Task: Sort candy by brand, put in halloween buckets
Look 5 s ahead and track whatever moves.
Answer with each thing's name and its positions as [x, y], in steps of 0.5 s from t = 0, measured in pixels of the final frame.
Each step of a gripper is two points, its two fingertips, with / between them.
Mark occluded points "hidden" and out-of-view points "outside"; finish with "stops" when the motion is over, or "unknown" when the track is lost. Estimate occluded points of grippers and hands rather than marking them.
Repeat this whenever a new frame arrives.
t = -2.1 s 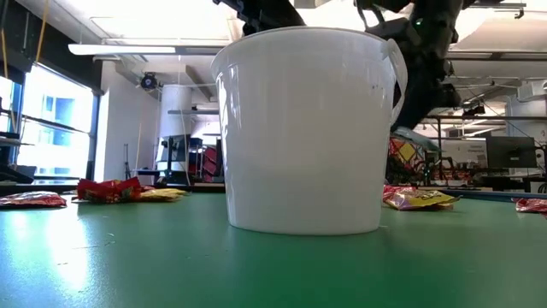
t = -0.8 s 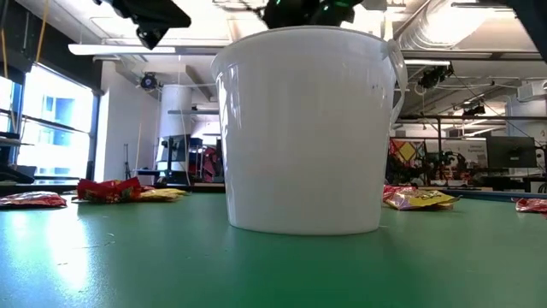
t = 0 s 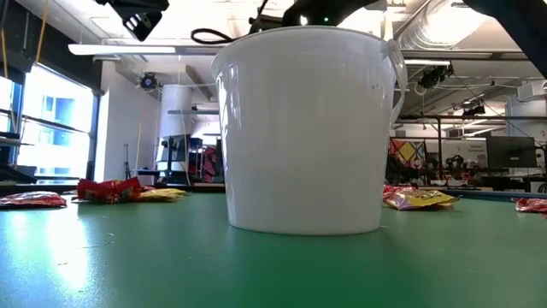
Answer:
robot's left gripper: [167, 6]/[167, 6] [163, 6]/[163, 6] [166, 6]/[166, 6] [170, 10]/[170, 10] [163, 12]/[163, 12] [157, 7]/[157, 7] [128, 9]/[128, 9] [118, 41]/[118, 41] [111, 24]/[111, 24] outside outside
robot's right gripper: [277, 148]/[285, 152] [253, 109]/[259, 115] [231, 93]/[231, 93] [219, 61]/[219, 61] [219, 48]/[219, 48] [230, 76]/[230, 76] [263, 45]/[263, 45] [329, 30]/[329, 30] [340, 40]/[340, 40] [341, 41]/[341, 41] [343, 47]/[343, 47]

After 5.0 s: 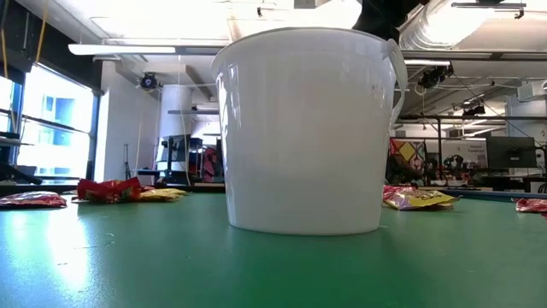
robot's left gripper: outside outside outside outside outside outside outside [66, 65]/[69, 62] [249, 58]/[250, 56] [281, 90]/[282, 89] [284, 122]/[285, 121]

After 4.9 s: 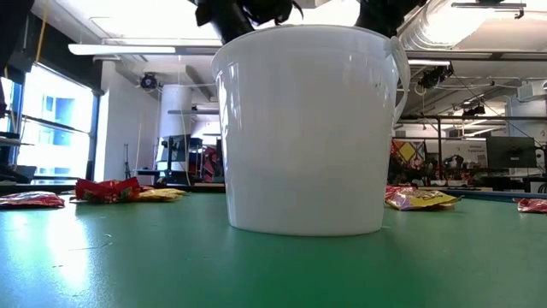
robot's left gripper: [285, 117]/[286, 116] [283, 136]/[284, 135] [284, 137]/[288, 135] [287, 126]/[295, 121] [298, 83]/[298, 83] [287, 77]/[287, 77] [248, 65]/[248, 65] [189, 93]/[189, 93] [152, 141]/[153, 138] [164, 161]/[160, 163] [150, 196]/[146, 204]
robot's right gripper: [341, 49]/[341, 49] [340, 51]/[340, 51] [340, 50]/[340, 50] [340, 50]/[340, 50] [330, 47]/[330, 47] [319, 77]/[319, 77] [317, 78]/[317, 78] [321, 72]/[321, 72] [319, 64]/[322, 67] stops

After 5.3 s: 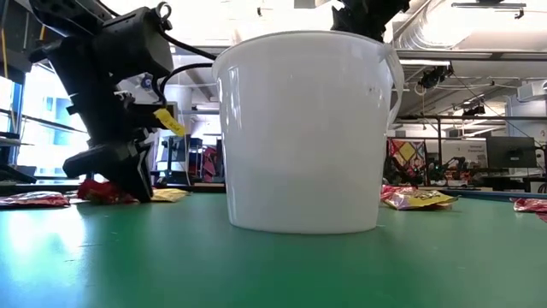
red candy packet: [108, 192] [111, 192] [114, 192] [117, 192] stops
yellow candy packet: [163, 195] [163, 195] [163, 195] [163, 195] [163, 195] [163, 195] [170, 183] [187, 128] [229, 61] [286, 3] hidden
robot's left gripper: [148, 201]/[146, 205] [163, 175]/[163, 175] [175, 118]/[175, 118] [146, 156]/[147, 157] [134, 177]/[133, 181] [132, 196]/[128, 199] [143, 192]/[143, 192] [165, 138]/[165, 138] [217, 55]/[217, 55] [274, 16]/[274, 16] [268, 72]/[268, 72]
robot's right gripper: [317, 60]/[323, 65] [317, 60]/[323, 65] [317, 59]/[322, 64] [316, 58]/[322, 64] [316, 58]/[322, 64] [316, 59]/[322, 64] [316, 59]/[322, 64] [316, 59]/[322, 64] [328, 60]/[330, 61] [345, 56]/[345, 56] [351, 49]/[351, 49]

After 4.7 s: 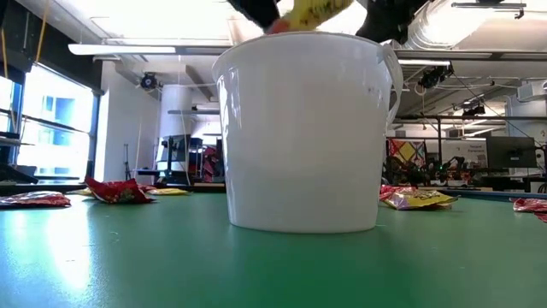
white plastic bucket: [303, 131] [303, 131] [273, 133] stops
yellow candy packet: [420, 199] [420, 199] [420, 199] [420, 199] [420, 199] [420, 199] [420, 199] [420, 199] [416, 200] [399, 181] [367, 114]
robot's left gripper: [280, 37]/[280, 37] [264, 109]/[264, 109] [259, 116]/[258, 116] [312, 34]/[312, 31] outside [300, 12]/[300, 12] [289, 45]/[289, 45] [285, 38]/[285, 38] [247, 59]/[247, 59] [227, 79]/[227, 79] [215, 95]/[215, 95]
robot's right gripper: [350, 51]/[350, 51] [349, 47]/[349, 47] [350, 48]/[350, 48] [359, 57]/[359, 57] [368, 87]/[368, 87] [405, 129]/[405, 129] [446, 160]/[459, 166] [441, 179]/[460, 191] [429, 193]/[446, 208] [436, 204]/[436, 204] [382, 94]/[382, 94]

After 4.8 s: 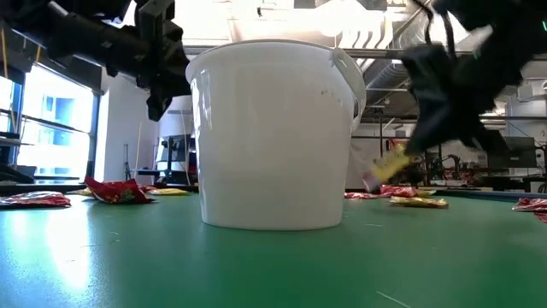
yellow candy packet: [387, 167] [337, 36] hidden hidden hidden hidden hidden hidden hidden hidden hidden
robot's left gripper: [218, 89]/[218, 89] [216, 98]/[216, 98] [218, 100]/[218, 100] [218, 97]/[218, 97] [218, 98]/[218, 98] [218, 99]/[218, 99] [218, 100]/[218, 100] [218, 101]/[218, 101] [217, 103]/[217, 103] [216, 104]/[216, 104] [214, 109]/[214, 109]
robot's right gripper: [406, 155]/[406, 155] [356, 21]/[356, 21] [328, 8]/[328, 8] [309, 83]/[309, 83] [300, 61]/[305, 74] [317, 55]/[317, 55] [367, 83]/[367, 83] [416, 139]/[418, 140] [415, 161]/[431, 164] [413, 185]/[429, 189] [413, 191]/[427, 197]

